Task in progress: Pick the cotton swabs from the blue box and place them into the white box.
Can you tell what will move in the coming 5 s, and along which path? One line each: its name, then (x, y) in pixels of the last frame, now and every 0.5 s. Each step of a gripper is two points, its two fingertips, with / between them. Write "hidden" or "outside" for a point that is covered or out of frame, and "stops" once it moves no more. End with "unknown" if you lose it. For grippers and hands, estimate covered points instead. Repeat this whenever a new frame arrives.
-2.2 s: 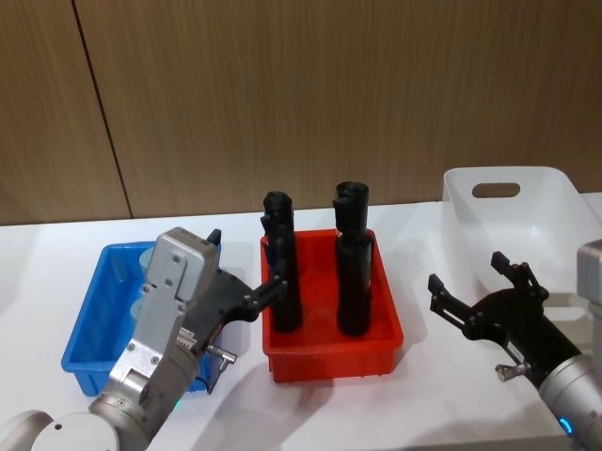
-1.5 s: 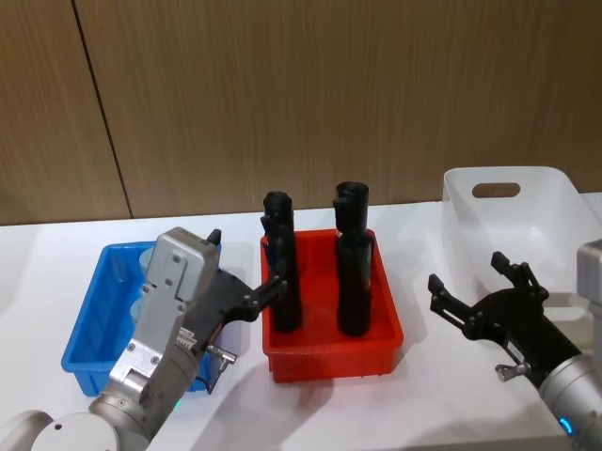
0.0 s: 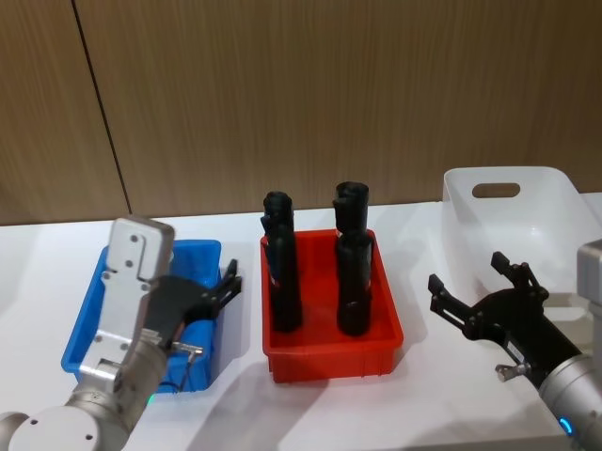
cotton swab jar with blue lid: hidden hidden (153, 326) (153, 326) (153, 326) (153, 326) (153, 326) (153, 326) (154, 326) (156, 318) (165, 289)
robot's left gripper: (168, 254)/(231, 270) (121, 281)/(185, 291) (99, 298)/(161, 305) (95, 300)/(154, 305) (102, 298)/(158, 304) (118, 298)/(171, 305) (132, 301)/(183, 309) (136, 304)/(186, 312) (132, 307)/(179, 314) (140, 305)/(174, 311) (142, 272)/(177, 280)

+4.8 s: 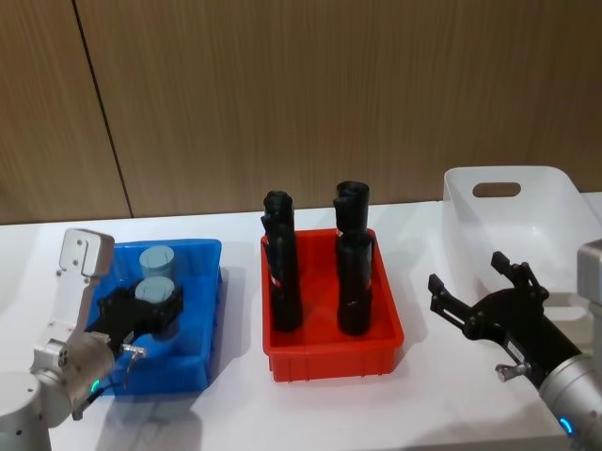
cotton swab jar with blue lid: (158, 308) (176, 260) (226, 234) (283, 214) (312, 209) (340, 204) (360, 200) (365, 198) stops
robot's left gripper: (141, 291)/(176, 298) (154, 239)/(190, 250) (200, 203)/(237, 218) (267, 186)/(301, 203) (302, 184)/(335, 200) (334, 175)/(368, 191) (348, 168)/(382, 185) (353, 167)/(386, 184) stops
robot's right gripper: (432, 278)/(493, 256) (432, 277)/(493, 256) (432, 277)/(493, 256) (432, 277)/(493, 256) (432, 277)/(493, 256) (432, 277)/(493, 256) (432, 278)/(493, 256) (420, 278)/(478, 250) (408, 269)/(461, 236) (406, 256)/(456, 222) (395, 241)/(442, 208)

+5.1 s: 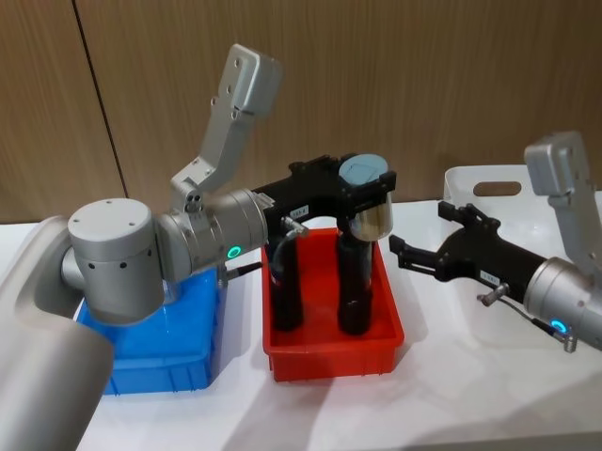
cotton swab jar with blue lid: (367, 196) (367, 196) (367, 196) (367, 196) (367, 196) (366, 196) (366, 196) (364, 195) (362, 194) (377, 204) (404, 209)
robot's right gripper: (391, 239)/(438, 206) (371, 237)/(415, 203) (360, 238)/(403, 202) (352, 233)/(395, 197) (348, 226)/(391, 190) (347, 222)/(385, 191) (346, 219)/(373, 196) (342, 218)/(369, 194) (341, 217)/(368, 194) (348, 223)/(375, 200) (381, 233)/(409, 214)

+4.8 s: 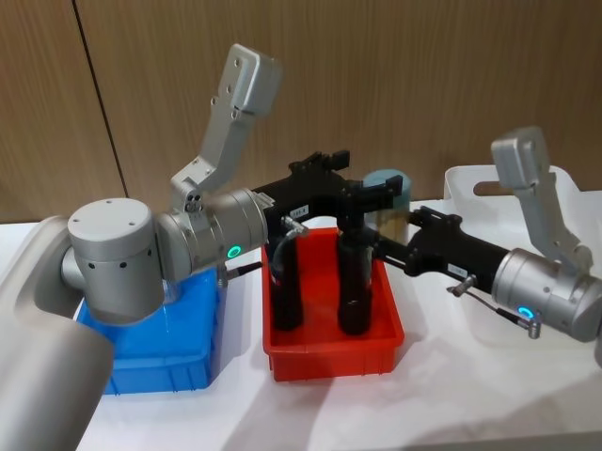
cotton swab jar with blue lid: (387, 210) (431, 206) (476, 202) (496, 233) (511, 264) (515, 282) (515, 282) (515, 282) hidden hidden hidden
robot's left gripper: (346, 162)/(395, 188) (346, 162)/(395, 188) (346, 162)/(395, 188) (346, 162)/(395, 188) (346, 162)/(395, 188) (346, 162)/(395, 188) (346, 162)/(395, 188) (345, 166)/(394, 192) (343, 168)/(392, 194) (305, 190)/(357, 217) (259, 216)/(315, 244)
robot's right gripper: (366, 231)/(393, 210) (406, 231)/(434, 213) (455, 217)/(486, 202) (484, 222)/(515, 208) (493, 236)/(536, 219) (498, 237)/(545, 220) (500, 237)/(547, 220) (501, 237)/(548, 220) (501, 238)/(547, 221) (487, 245)/(535, 227) (469, 255)/(519, 235)

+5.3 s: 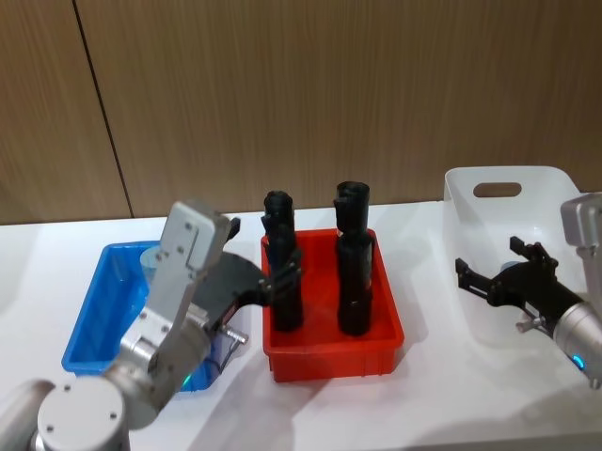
robot's left gripper: (236, 229)/(295, 257) (217, 239)/(278, 267) stops
robot's right gripper: (458, 262)/(510, 241) (442, 271)/(498, 249) (433, 277)/(493, 255) (432, 277)/(493, 255) (433, 278)/(493, 256) (444, 288)/(501, 265) (444, 296)/(494, 269) (415, 296)/(459, 264) (391, 294)/(430, 262) (372, 287)/(408, 259) (356, 281)/(390, 253)

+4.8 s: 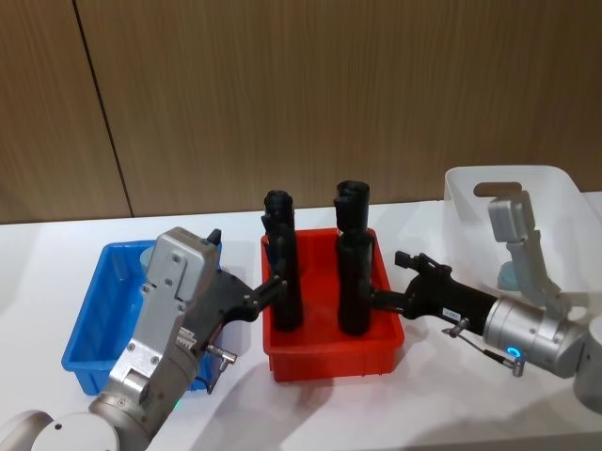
black roll of bags: (355, 284) (355, 284) (355, 284) (355, 284) (355, 284) (355, 284) (357, 280) (362, 255) (367, 226) (397, 196) (444, 165)
robot's right gripper: (362, 283)/(397, 256) (350, 277)/(384, 249) (345, 275)/(379, 248) (344, 271)/(378, 245) (344, 268)/(378, 242) (339, 267)/(373, 241) (342, 261)/(363, 245) (342, 252)/(359, 239) (350, 214)/(366, 202) (375, 164)/(393, 151) (422, 129)/(443, 116)

